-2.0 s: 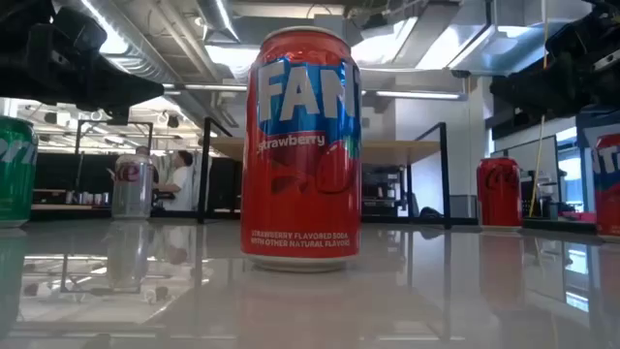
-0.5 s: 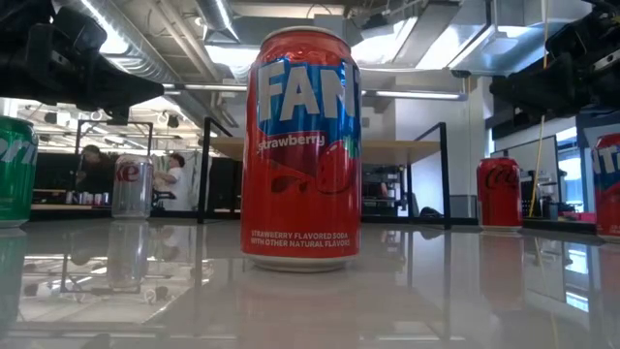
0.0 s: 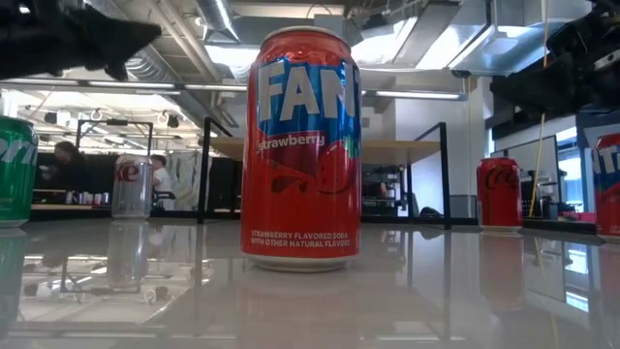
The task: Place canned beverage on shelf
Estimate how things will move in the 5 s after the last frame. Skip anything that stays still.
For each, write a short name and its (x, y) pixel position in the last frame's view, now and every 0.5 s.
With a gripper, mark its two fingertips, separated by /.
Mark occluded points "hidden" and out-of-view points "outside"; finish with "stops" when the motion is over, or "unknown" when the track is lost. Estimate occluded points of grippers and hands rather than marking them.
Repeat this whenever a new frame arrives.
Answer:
robot's left gripper: (158, 25)/(158, 25) (158, 15)/(158, 15) (176, 43)/(176, 43) (175, 39)/(175, 39) stops
robot's right gripper: (490, 87)/(490, 87) (484, 53)/(483, 53) (471, 65)/(472, 65) (477, 46)/(491, 48) (476, 104)/(495, 104) (482, 150)/(498, 151) (486, 169)/(502, 168) (484, 173)/(499, 172) (479, 166)/(494, 165) (472, 169)/(488, 168) (471, 172)/(487, 171)

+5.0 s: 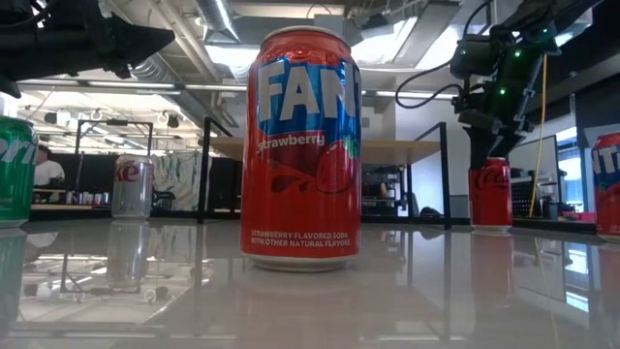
red Coca-Cola can: (491, 195) (491, 195) (491, 191) (487, 160) (462, 99) (418, 92) (396, 113) (395, 121) stops
robot's right gripper: (471, 172)/(487, 171) (473, 174)/(491, 174) (476, 179)/(491, 178) (474, 144)/(490, 145) (454, 73)/(471, 79) (406, 74)/(422, 82) (386, 105)/(403, 110) (385, 111)/(403, 115) (383, 111)/(403, 116) (399, 77)/(418, 84) (448, 26)/(464, 41)

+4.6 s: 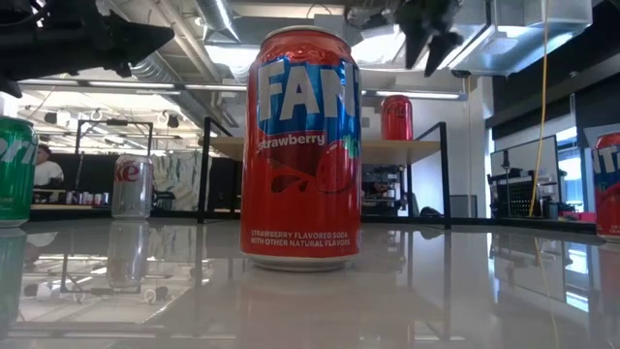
strawberry Fanta can: (302, 150) (302, 150) (302, 150) (302, 150) (302, 150) (302, 150) (308, 140) (340, 91) (371, 42) (391, 60) (412, 78)
robot's right gripper: (410, 68)/(427, 76) (459, 23)/(473, 40) (425, 22)/(426, 55) outside/(369, 41) outside/(313, 41) outside/(260, 43) (280, 71)/(255, 124) (292, 102)/(275, 139) outside/(343, 36) (395, 2)/(396, 23) (395, 69)/(407, 77)

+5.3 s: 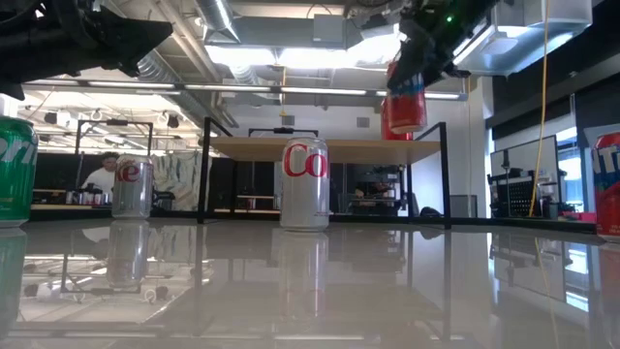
strawberry Fanta can: (407, 97) (398, 101) (404, 113) (406, 115) (407, 115) (402, 112) (383, 97) (362, 79) (343, 96) (343, 107) (343, 118)
robot's right gripper: (388, 87)/(400, 94) (383, 89)/(395, 96) (389, 104)/(401, 111) (390, 107)/(407, 114) (388, 92)/(404, 100) (392, 101)/(406, 109) (379, 87)/(390, 96) (353, 64)/(366, 74) (334, 86)/(350, 91) (334, 109)/(350, 113) (333, 108)/(350, 111)

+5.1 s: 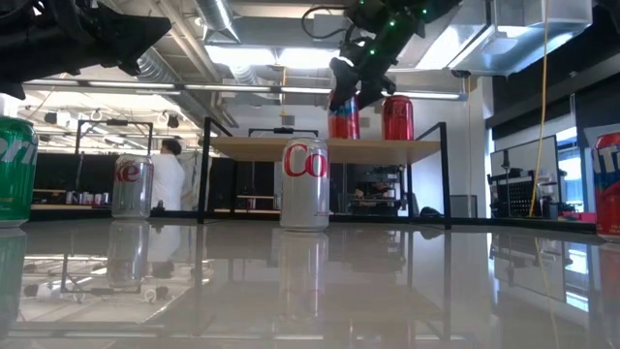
strawberry Fanta can: (616, 188) (616, 188) (616, 188) (616, 188) (616, 188) (616, 188) (616, 188) (616, 188) (616, 188) (613, 188) (546, 169)
robot's right gripper: (334, 108)/(350, 111) (331, 114)/(347, 117) (330, 112)/(351, 115) (332, 93)/(351, 98) (354, 28)/(366, 43) (456, 12)/(457, 39) (509, 4)/(512, 32) (590, 91)/(598, 101) outside outside (559, 139)/(552, 152)

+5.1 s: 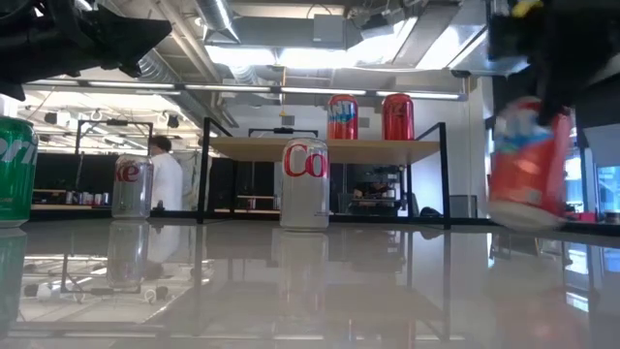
strawberry Fanta can: (530, 164) (487, 166) (445, 168) (402, 171) (402, 171) (402, 171) (402, 171) (402, 171) (396, 154) (374, 79) (352, 45)
robot's right gripper: (533, 126)/(524, 143) (449, 109)/(431, 125) (422, 127)/(387, 130) (420, 105)/(377, 114) (413, 43)/(395, 69) (401, 54)/(414, 82) (368, 76)/(386, 100) (380, 135)/(394, 143) (382, 130)/(382, 133) (350, 39)/(351, 43) (344, 32)/(350, 36)

